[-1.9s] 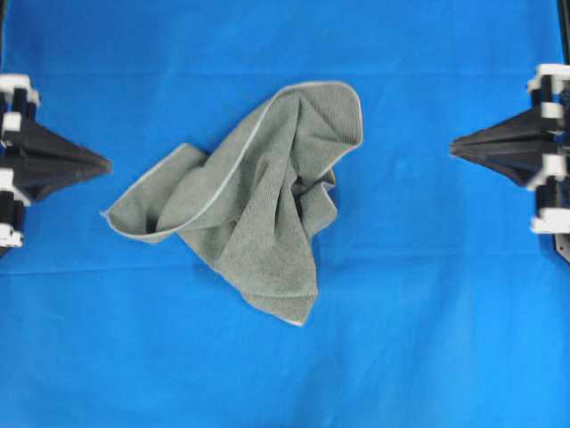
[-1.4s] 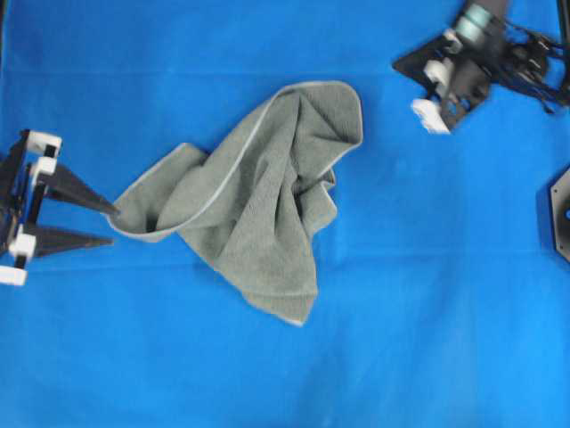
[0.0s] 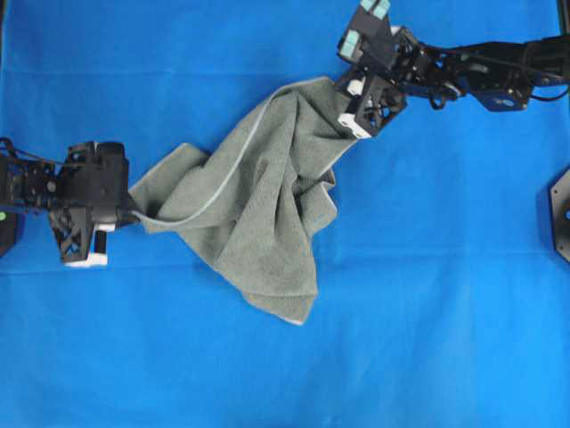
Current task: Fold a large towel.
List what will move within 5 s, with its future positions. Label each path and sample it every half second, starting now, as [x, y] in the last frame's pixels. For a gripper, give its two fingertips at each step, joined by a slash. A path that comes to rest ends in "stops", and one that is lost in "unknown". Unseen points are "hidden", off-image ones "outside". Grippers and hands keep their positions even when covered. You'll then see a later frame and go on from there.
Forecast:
grey towel: [253, 196] [265, 182] [281, 138] [272, 103] [256, 72] [267, 98] [298, 168] [304, 122] [302, 114] [301, 140] [300, 146]
robot's left gripper: [145, 215]/[145, 222] [160, 158]/[160, 165] [150, 57]/[152, 65] outside outside/[114, 8] outside [70, 30]/[71, 36] outside [160, 30]/[164, 36] [159, 184]/[160, 191] [163, 200]/[164, 206]
robot's right gripper: [337, 99]/[344, 85] [355, 60]/[363, 45] [448, 28]/[458, 9] outside outside outside outside outside outside [460, 154]/[468, 140] [455, 185]/[462, 171]

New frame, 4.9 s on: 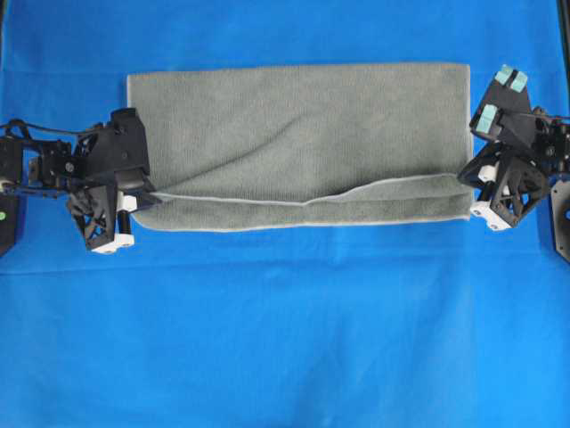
grey towel: [300, 146] [300, 146] [300, 146] [300, 146] [298, 139] [298, 128] [307, 126] [316, 145] [355, 174] [413, 167] [388, 170]
robot's left gripper: [163, 200]/[164, 206] [178, 189]/[179, 246] [163, 87]/[174, 142] [167, 68]/[180, 116] [167, 92]/[169, 100] [154, 86]/[156, 96] [154, 126]/[155, 137] [232, 251]/[231, 263] [385, 312]/[384, 325] [497, 346]/[497, 359] [301, 310]/[304, 318]
robot's right gripper: [455, 185]/[462, 171] [453, 200]/[473, 153] [452, 103]/[485, 59] [426, 83]/[457, 45] [432, 76]/[442, 63] [451, 54]/[463, 38] [469, 48]/[481, 30] outside outside outside outside

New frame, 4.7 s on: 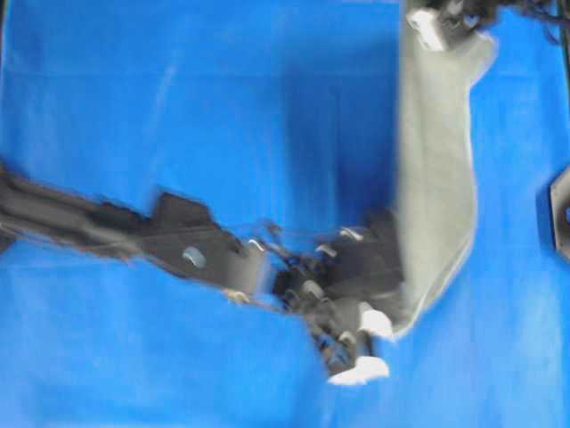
grey towel: [435, 165] [361, 172] [334, 178] [322, 181] [321, 181] [321, 181] [321, 181] [320, 173] [318, 158] [316, 168] [315, 214]
robot's left gripper: [424, 332]/[425, 343] [277, 309]/[280, 316] [273, 296]/[285, 325] [254, 239]/[266, 289] [225, 50]/[243, 102] outside/[274, 38] outside/[282, 27] [271, 27]/[275, 33] outside [239, 57]/[241, 65] [223, 220]/[223, 229]
robot's right gripper: outside outside [285, 13]/outside [315, 31]/outside [424, 65]/[452, 8] [410, 44]/[443, 5] [384, 44]/[415, 12] [398, 40]/[408, 29] outside [399, 43]/[409, 26] [405, 199]/[408, 180]

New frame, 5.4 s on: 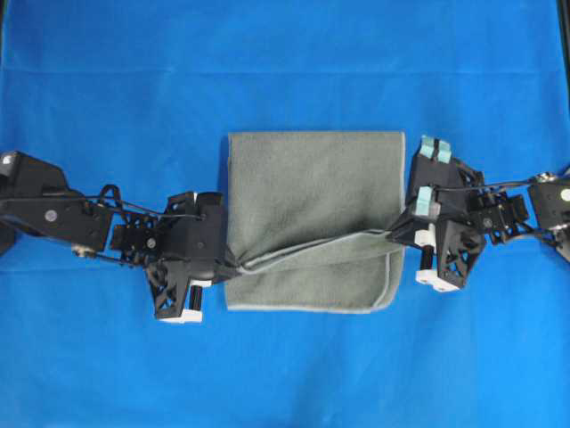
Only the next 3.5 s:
robot's left gripper: [231, 272]/[231, 280] [236, 278]/[232, 305] [225, 280]/[213, 337] [162, 211]/[144, 278] [70, 142]/[63, 208] stops
robot's right gripper: [396, 245]/[399, 227] [388, 276]/[394, 223] [400, 322]/[396, 261] [479, 230]/[474, 155] [521, 165]/[530, 103] [502, 183]/[508, 125] stops

